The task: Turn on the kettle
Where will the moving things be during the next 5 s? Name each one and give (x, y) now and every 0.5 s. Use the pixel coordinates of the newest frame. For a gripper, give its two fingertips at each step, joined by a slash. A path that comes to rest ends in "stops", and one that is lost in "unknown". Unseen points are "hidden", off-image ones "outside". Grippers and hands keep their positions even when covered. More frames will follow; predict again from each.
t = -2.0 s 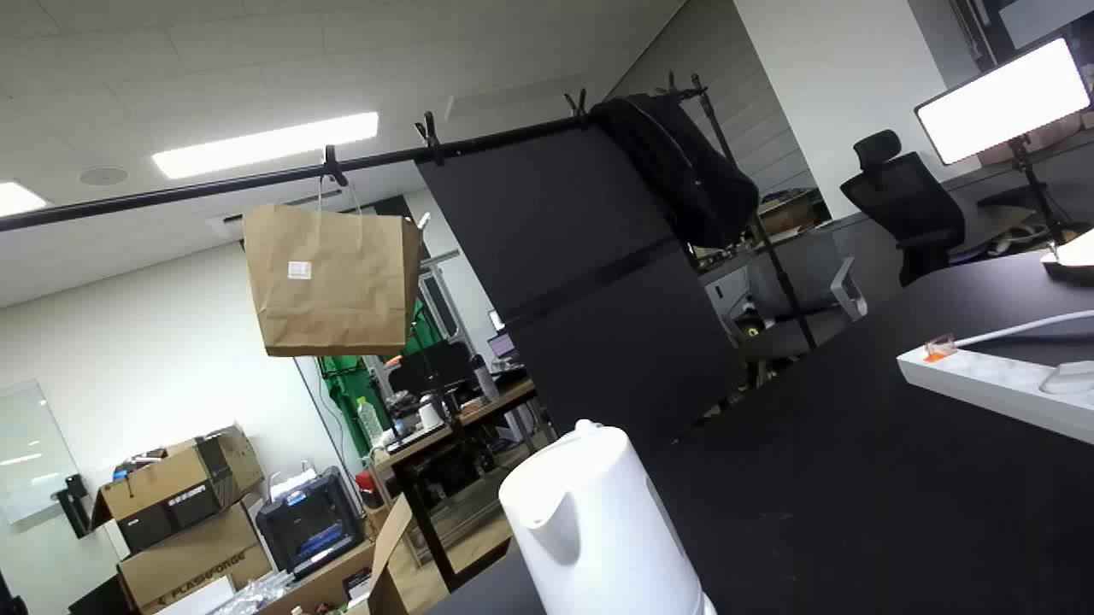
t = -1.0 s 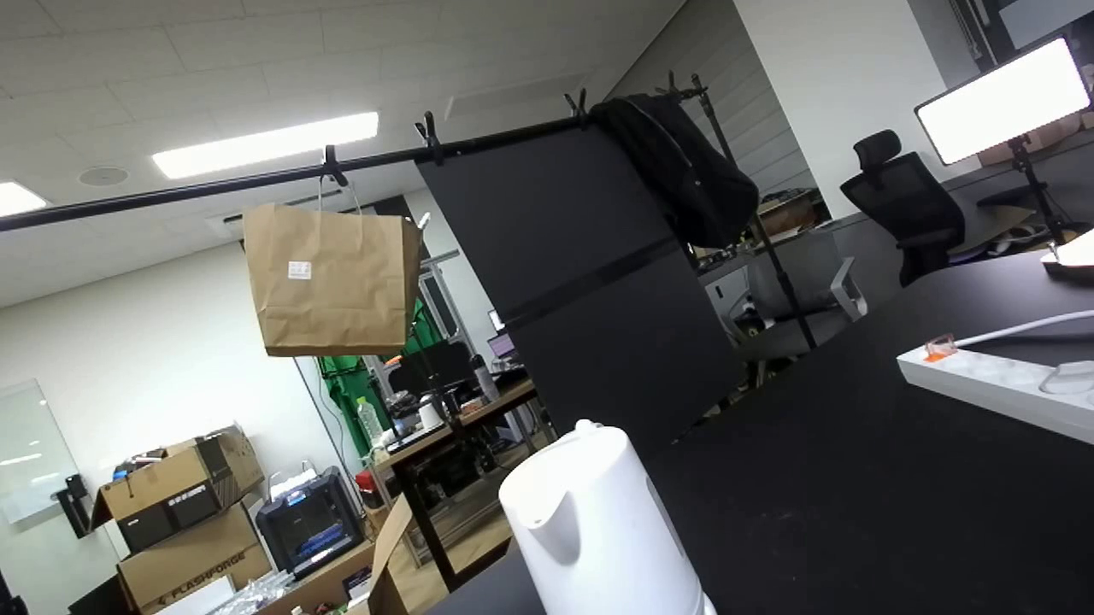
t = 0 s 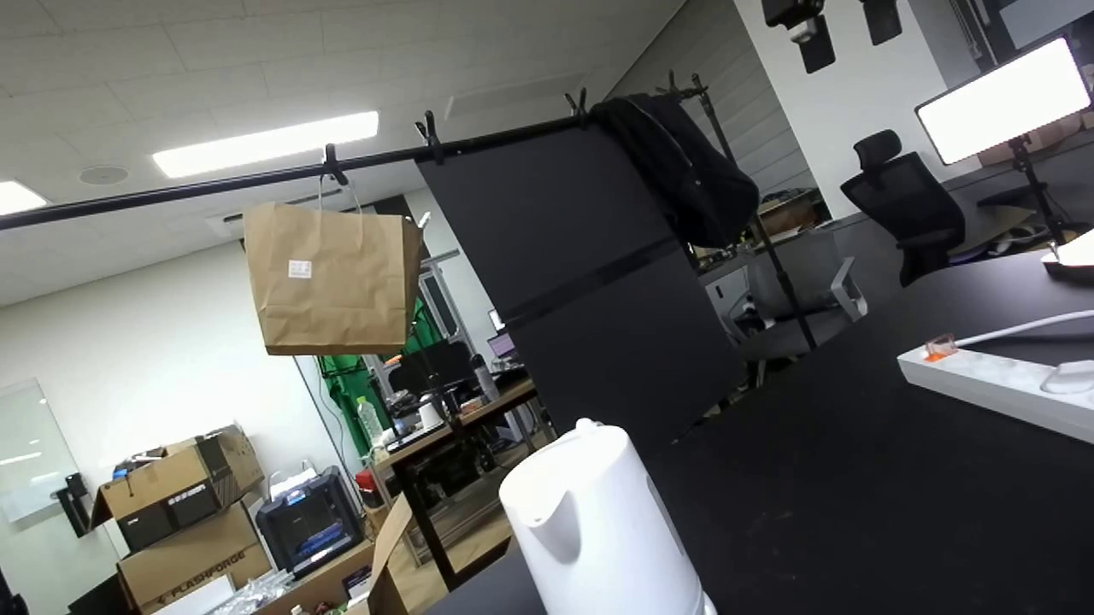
black robot gripper: (822, 67)/(887, 39) (830, 58)/(896, 29) (820, 66)/(885, 37) (770, 103)/(830, 74) (673, 175)/(730, 149) (596, 236)/(645, 214) (591, 256)/(623, 242) (587, 277)/(601, 270) (584, 289)/(588, 288) stops

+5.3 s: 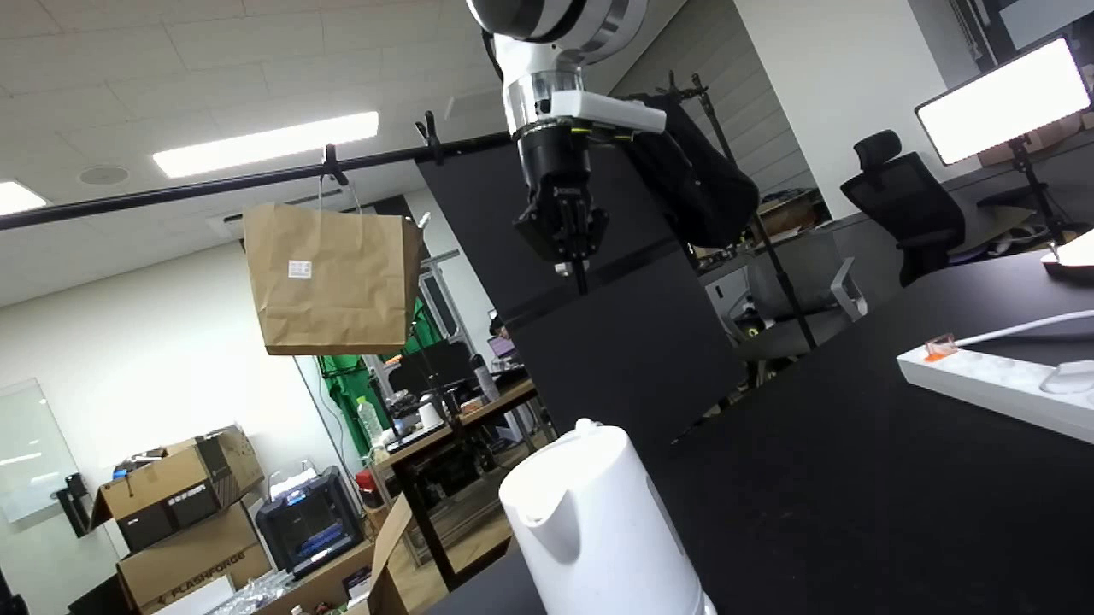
black robot gripper: (581, 294)/(585, 292) (585, 323)/(589, 321) (590, 352)/(593, 350) (593, 374)/(597, 372) (597, 395)/(600, 393) (586, 417)/(589, 416) (581, 425)/(585, 424) (575, 414)/(578, 413) (571, 406)/(574, 404) (581, 413)/(585, 411) (585, 419)/(589, 417)

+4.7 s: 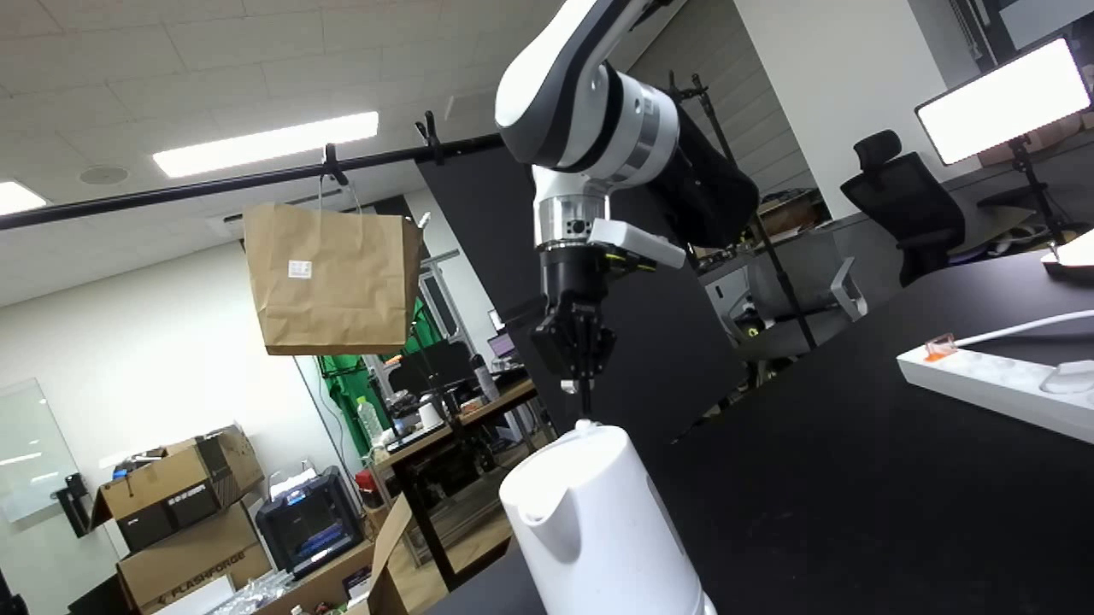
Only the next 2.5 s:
black robot gripper: (585, 417)/(588, 415) (586, 420)/(590, 418) (580, 425)/(583, 423) (562, 415)/(571, 412) (536, 363)/(560, 356) (509, 311)/(549, 299)

